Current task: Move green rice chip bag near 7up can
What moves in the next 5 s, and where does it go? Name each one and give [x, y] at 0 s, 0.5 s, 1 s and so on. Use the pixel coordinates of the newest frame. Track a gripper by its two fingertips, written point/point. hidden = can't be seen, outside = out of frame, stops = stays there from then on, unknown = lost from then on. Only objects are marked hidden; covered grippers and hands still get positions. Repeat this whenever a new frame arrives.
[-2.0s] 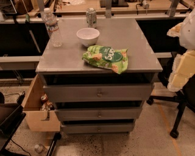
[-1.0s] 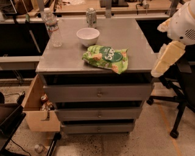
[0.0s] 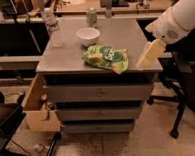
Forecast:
robot gripper: [140, 67]/[146, 29] [123, 61]/[129, 27] [113, 57]/[118, 26] [111, 61]/[117, 32] [108, 65]/[115, 37] [105, 66]/[112, 42] [101, 65]/[106, 48] [101, 64]/[105, 51] [101, 63]/[103, 53] stops

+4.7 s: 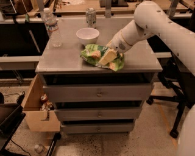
green rice chip bag: [103, 57] [103, 57] [105, 52] [111, 35] [123, 0] [122, 0] [120, 0] [119, 0] [123, 2] [124, 3] [122, 5]
robot gripper: [101, 63]/[103, 53] [101, 63]/[103, 53] [103, 58]/[105, 48] [108, 41]/[111, 32] [120, 5]/[121, 0] [118, 6]/[120, 0] outside outside outside [118, 5]/[121, 2] [115, 8]/[119, 4]

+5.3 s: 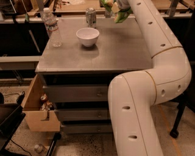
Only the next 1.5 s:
green rice chip bag: [118, 8] [116, 12] [117, 15] [117, 15]
robot gripper: [113, 10]/[116, 7] [113, 14]/[116, 11] [113, 17]/[117, 14] [114, 17]/[117, 14]

